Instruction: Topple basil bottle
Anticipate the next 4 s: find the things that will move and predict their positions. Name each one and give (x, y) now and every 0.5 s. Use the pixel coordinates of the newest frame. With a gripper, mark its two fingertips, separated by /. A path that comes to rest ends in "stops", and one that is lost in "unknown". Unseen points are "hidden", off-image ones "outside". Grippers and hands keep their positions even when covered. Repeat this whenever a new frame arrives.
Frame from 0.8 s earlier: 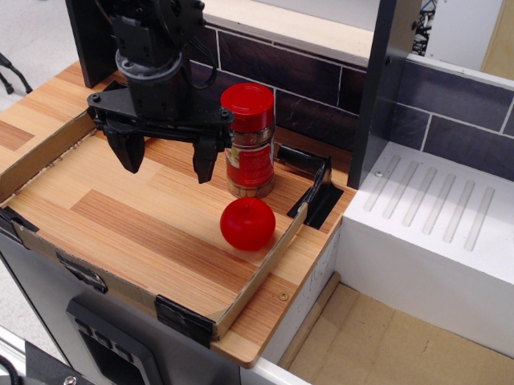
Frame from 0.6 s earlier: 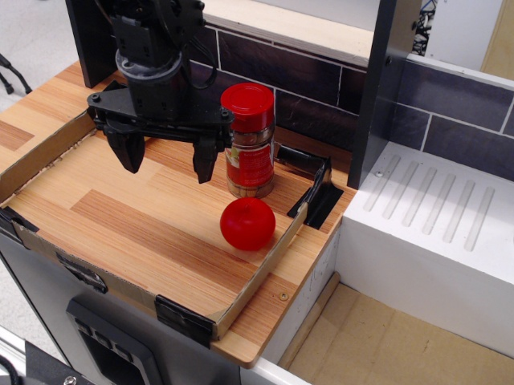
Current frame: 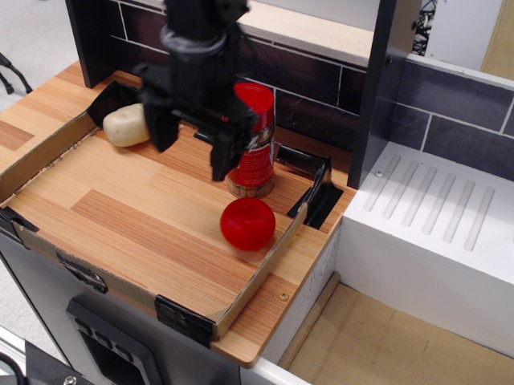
basil bottle with red cap and label: (250, 141) (250, 141) (250, 141) (250, 141) (250, 143) (221, 149) (200, 153) (174, 160) (152, 169)
black robot gripper: (162, 151)/(218, 180) (181, 130)/(231, 161) (201, 122)/(249, 150) (222, 113)/(268, 139) (226, 114)/(267, 138) (191, 119)/(230, 141) (165, 135)/(197, 158) (132, 159)/(161, 183) (105, 182)/(134, 206)

